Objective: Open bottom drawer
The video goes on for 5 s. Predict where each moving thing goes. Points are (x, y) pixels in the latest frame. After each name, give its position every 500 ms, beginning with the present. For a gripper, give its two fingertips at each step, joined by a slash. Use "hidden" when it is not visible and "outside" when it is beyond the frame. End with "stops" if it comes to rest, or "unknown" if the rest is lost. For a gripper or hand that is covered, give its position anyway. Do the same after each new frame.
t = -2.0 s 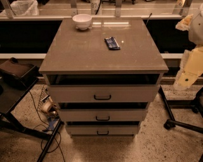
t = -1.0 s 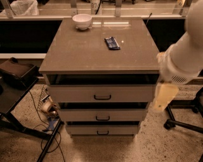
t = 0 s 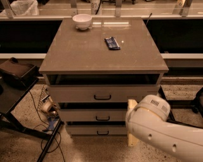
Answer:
robot gripper with yellow fingers: (130, 101)/(131, 145) (132, 99)/(132, 143) (129, 106)/(129, 148) (125, 118)/(125, 156) (118, 127)/(118, 160) (113, 128)/(113, 159) (111, 130)/(111, 161) (108, 131)/(108, 161) (100, 134)/(99, 161) (100, 134)/(99, 161) (100, 133)/(99, 160)

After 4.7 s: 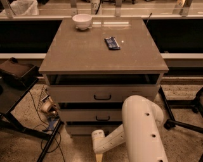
gray drawer with black handle: (102, 129) (102, 129) (102, 129) (102, 129) (102, 130) (102, 131) (102, 132) (102, 133) (102, 134) stops
robot gripper with yellow fingers: (100, 134)/(99, 161) (100, 133)/(100, 159) (100, 133)/(100, 152) (101, 133)/(101, 143) (101, 134)/(101, 138) (101, 136)/(101, 138) (101, 138)/(101, 141) (101, 141)/(101, 144) (101, 144)/(101, 146) (101, 145)/(101, 147) (102, 146)/(102, 149)

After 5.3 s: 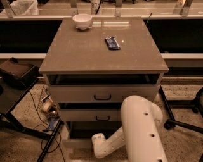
gray drawer with black handle: (102, 136) (102, 136) (102, 136) (102, 136) (102, 136) (102, 136) (102, 136) (102, 139) (102, 143) (102, 147) (102, 149)
robot gripper with yellow fingers: (102, 146)/(102, 149) (105, 143)/(105, 146) (105, 134)/(105, 137) (107, 135)/(107, 138) (108, 136)/(109, 138) (109, 136)/(110, 139) (109, 137)/(110, 139) (113, 143)/(113, 146) (118, 151)/(118, 153) (124, 157)/(124, 160) (128, 160)/(129, 161)

